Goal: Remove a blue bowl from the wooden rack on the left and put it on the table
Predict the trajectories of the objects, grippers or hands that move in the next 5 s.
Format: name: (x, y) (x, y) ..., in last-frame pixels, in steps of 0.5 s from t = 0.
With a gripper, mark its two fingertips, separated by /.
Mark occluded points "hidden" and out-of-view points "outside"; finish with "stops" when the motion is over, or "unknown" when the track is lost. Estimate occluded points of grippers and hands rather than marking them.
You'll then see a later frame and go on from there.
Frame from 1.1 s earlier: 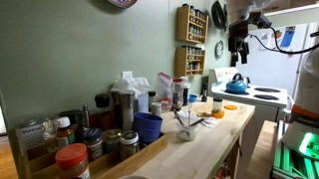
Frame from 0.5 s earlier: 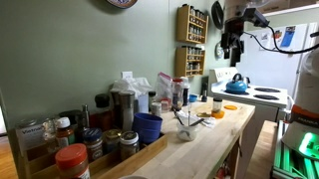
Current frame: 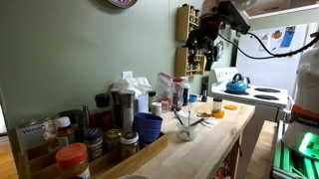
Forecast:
blue bowl: (148, 122) (148, 122) (148, 122) (147, 122) (144, 121) (144, 119) (143, 106) (169, 90) (179, 89) (178, 98) (174, 105)
gripper: (206, 72)/(191, 64) (200, 80)/(184, 74) (192, 102)/(169, 96) (177, 120)/(155, 115) (160, 126)/(152, 124) (160, 120)/(159, 120) (155, 108)/(154, 108) (181, 89)/(180, 89) (192, 87)/(191, 87) (190, 99)/(189, 99) (181, 104)/(180, 104)

